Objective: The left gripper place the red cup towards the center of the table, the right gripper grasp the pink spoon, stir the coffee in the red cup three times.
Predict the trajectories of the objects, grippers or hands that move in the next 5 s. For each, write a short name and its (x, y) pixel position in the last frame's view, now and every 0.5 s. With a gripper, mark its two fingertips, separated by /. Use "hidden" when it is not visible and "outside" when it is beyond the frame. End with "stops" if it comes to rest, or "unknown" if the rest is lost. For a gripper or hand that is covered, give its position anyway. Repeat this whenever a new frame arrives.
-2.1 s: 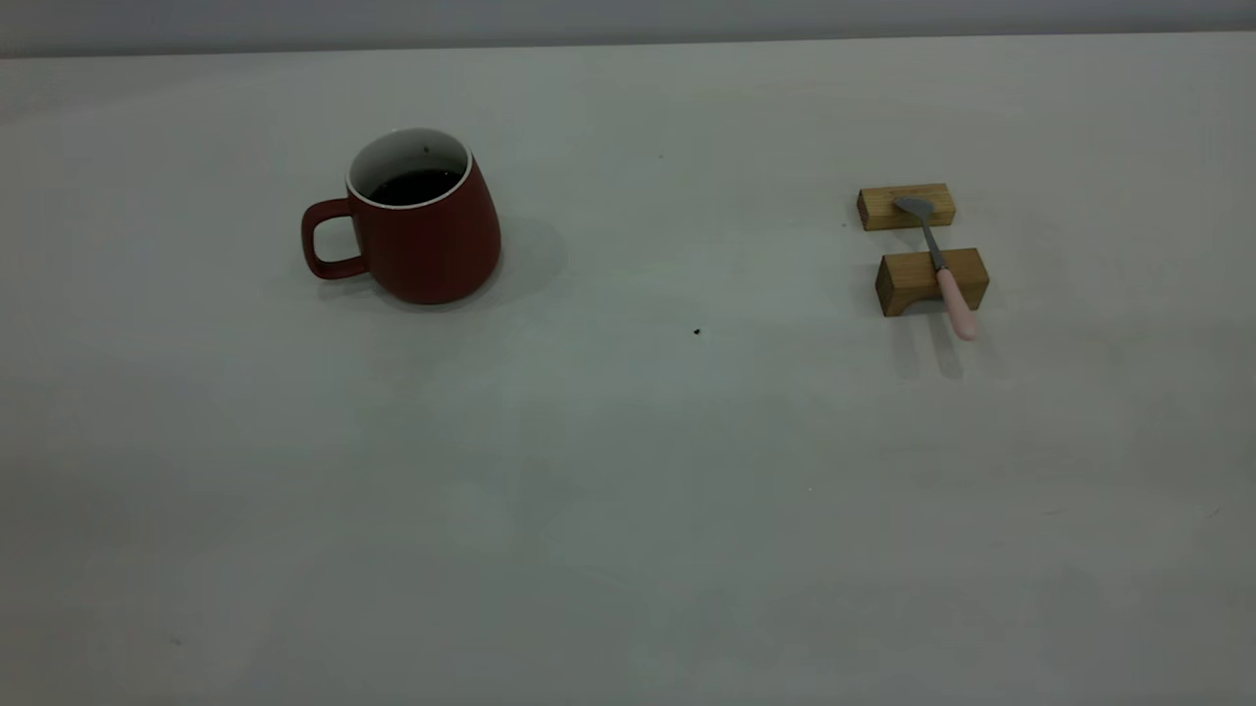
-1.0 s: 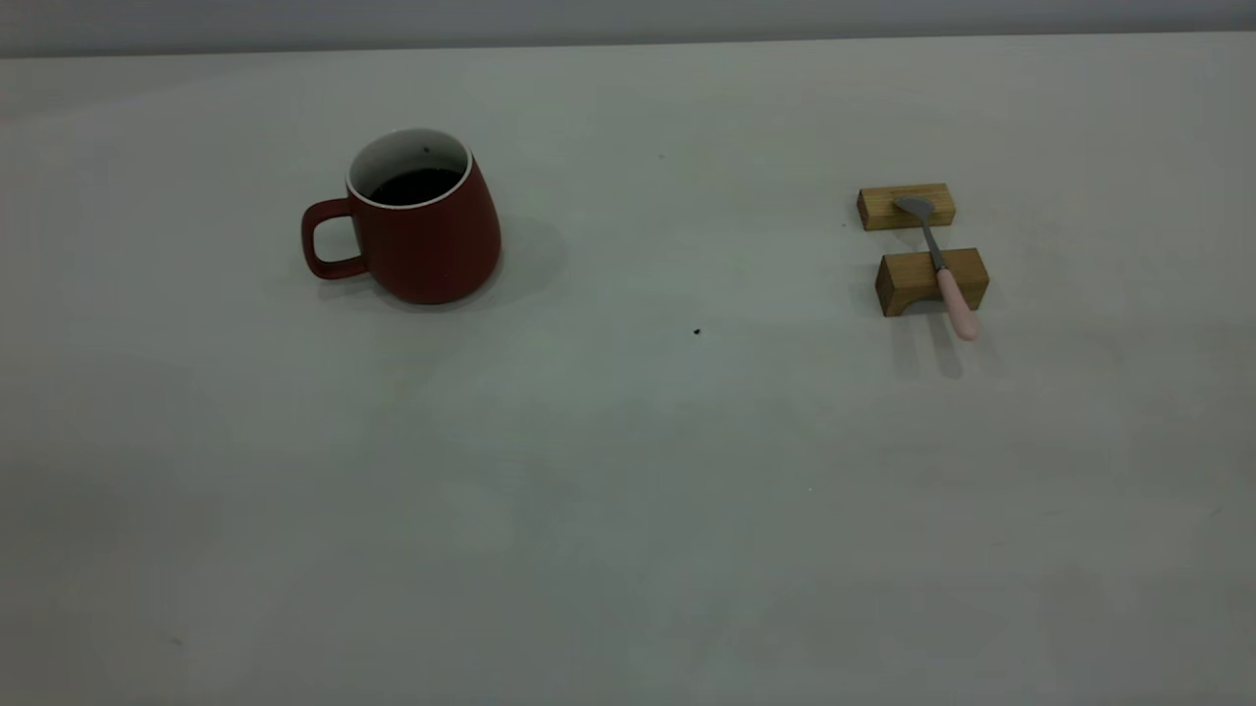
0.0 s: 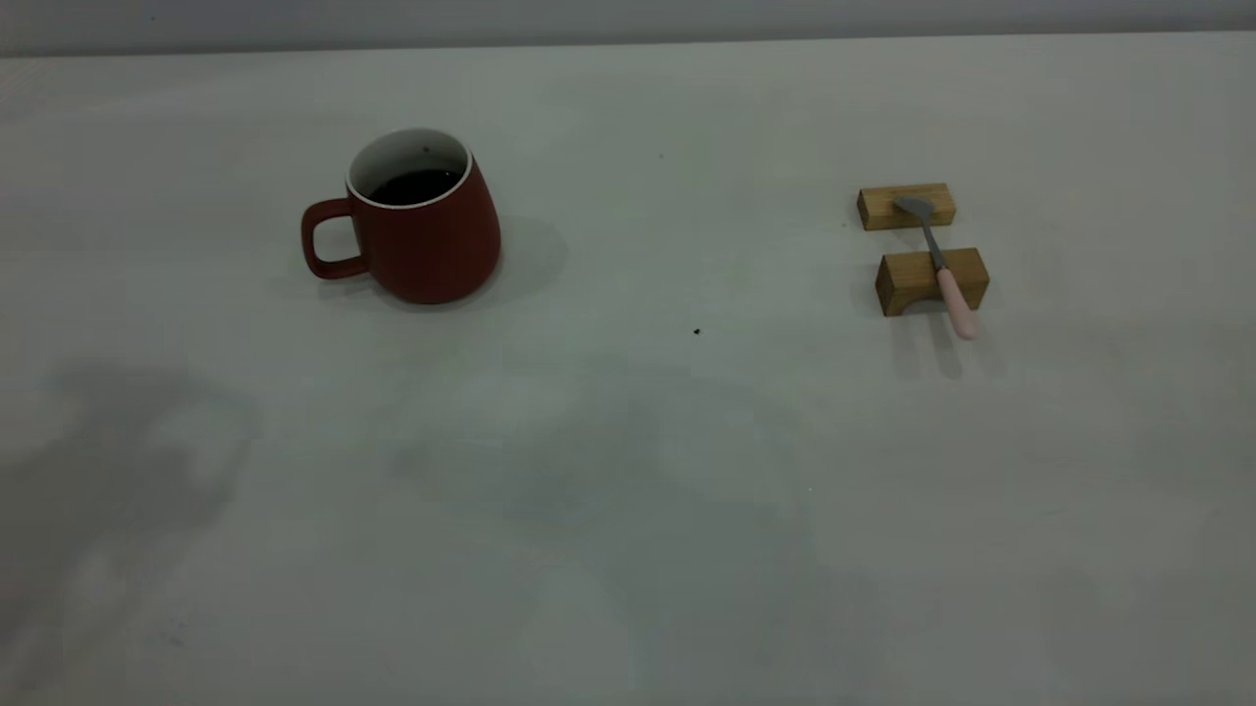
red cup: (412, 218) (412, 218) (412, 218) (454, 216) (565, 211) (647, 209) stops
robot's left gripper: outside (151, 77)/(199, 99) (273, 160)/(285, 195) (357, 181)/(361, 220) (482, 186)/(490, 226) (572, 186)/(585, 227) outside/(312, 9) outside outside outside outside

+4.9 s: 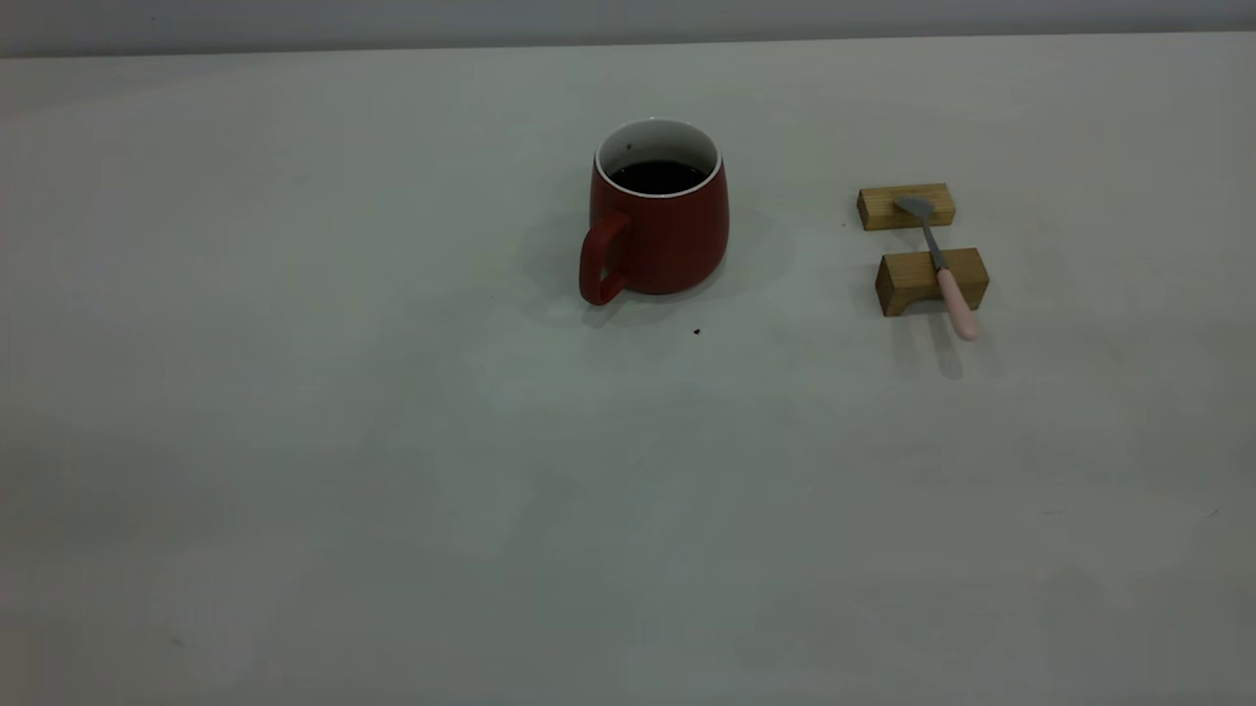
pink-handled spoon: (940, 267) (940, 267) (940, 267) (940, 267) (940, 267) (940, 267) (940, 267) (940, 267) (902, 237) (742, 114) (625, 17)
robot's right gripper: outside outside outside outside (1023, 117)/(1115, 136) (906, 236)/(989, 244) (936, 268)/(1016, 261) (920, 311)/(998, 306) (948, 344)/(972, 343) (849, 169)/(866, 175) outside

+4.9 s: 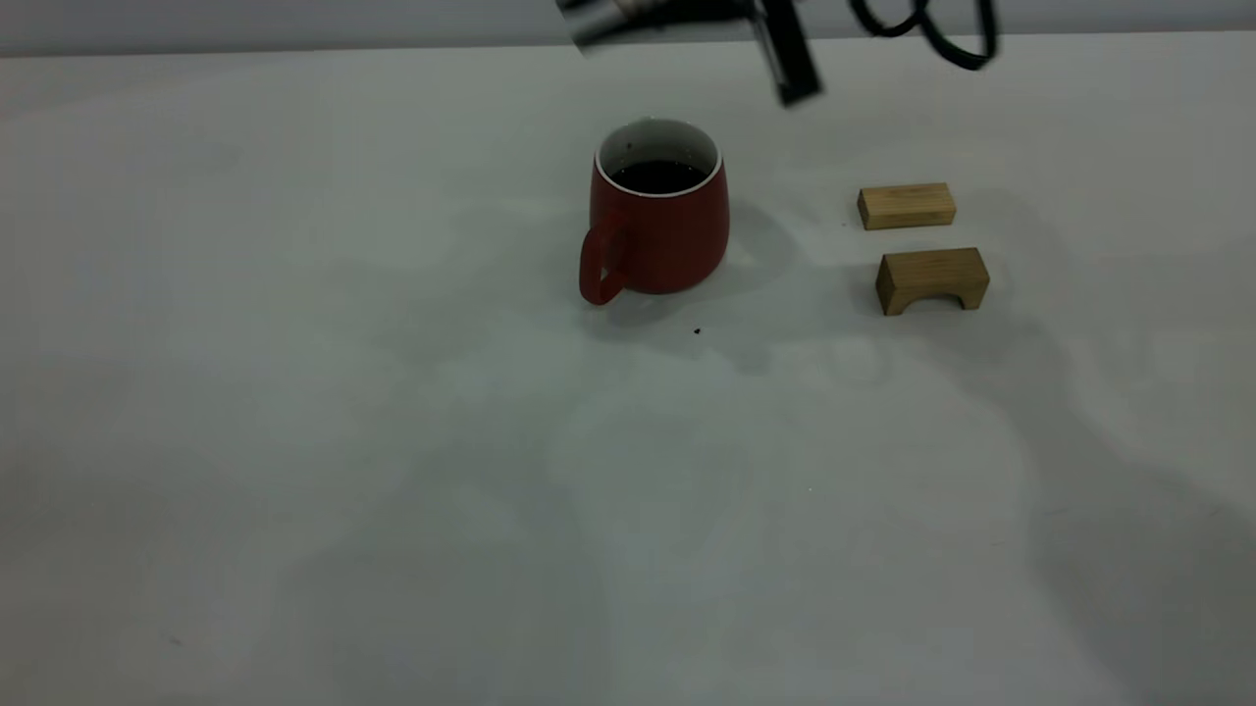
pink-handled spoon: (620, 20) (639, 8) (640, 114) (633, 130) (627, 145) (651, 126) (638, 133) (655, 119) (659, 172) (661, 207) (661, 208)
robot's right gripper: (577, 5)/(587, 28) outside (570, 29)/(568, 43) (554, 84)/(552, 98) (617, 79)/(615, 92) (589, 68)/(587, 82) (577, 103)/(575, 118) (607, 59)/(605, 73) (596, 49)/(593, 85) (628, 129)/(679, 215) (762, 109)/(808, 141)

